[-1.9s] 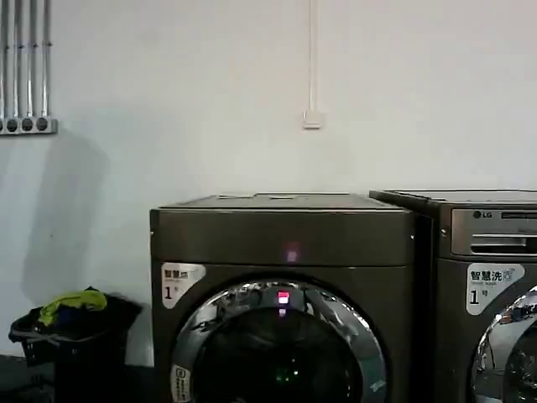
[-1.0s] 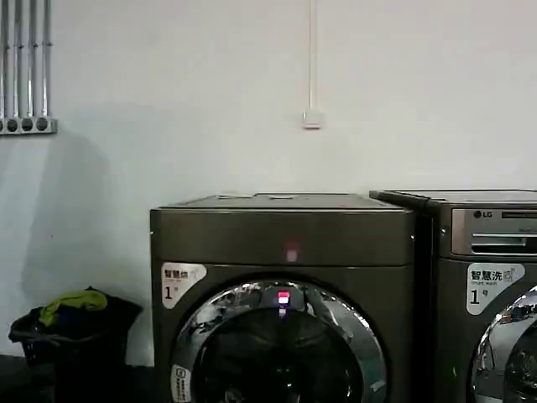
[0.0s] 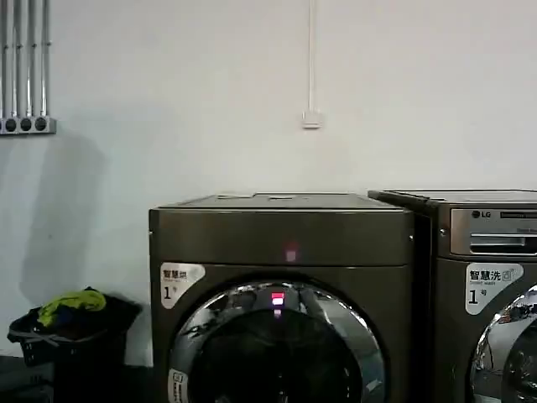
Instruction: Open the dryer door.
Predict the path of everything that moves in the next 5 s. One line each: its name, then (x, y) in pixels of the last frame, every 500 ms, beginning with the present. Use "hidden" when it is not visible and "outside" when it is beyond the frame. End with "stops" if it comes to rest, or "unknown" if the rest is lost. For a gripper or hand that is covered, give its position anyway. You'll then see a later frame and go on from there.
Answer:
round chrome-rimmed dryer door: (276, 390) (275, 391) (273, 393) (272, 395) (271, 395) (271, 396) (271, 396) (270, 397) (270, 399) stops

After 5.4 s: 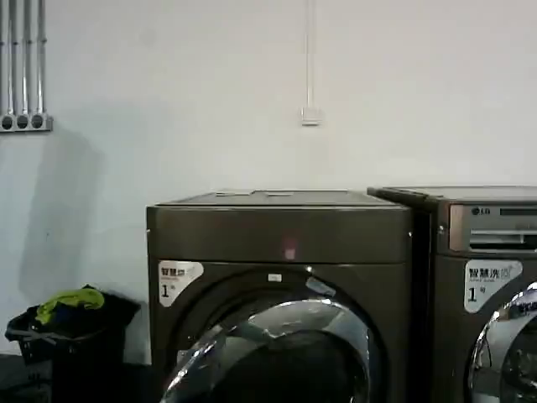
round chrome-rimmed dryer door: (268, 400) (268, 400) (271, 401) (272, 401) (276, 401) (283, 401) (298, 401) (322, 401) (354, 401) (400, 401) (449, 401)

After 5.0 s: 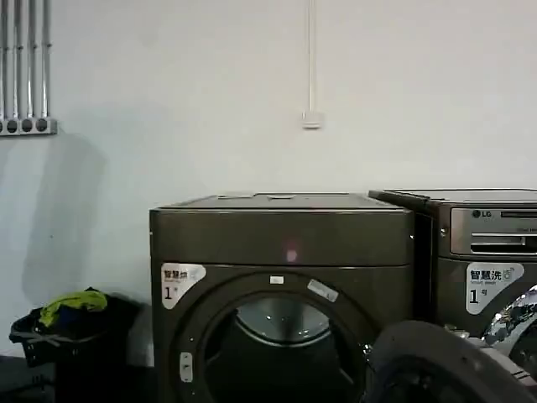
round chrome-rimmed dryer door: (449, 401) (458, 401) (468, 401) stops

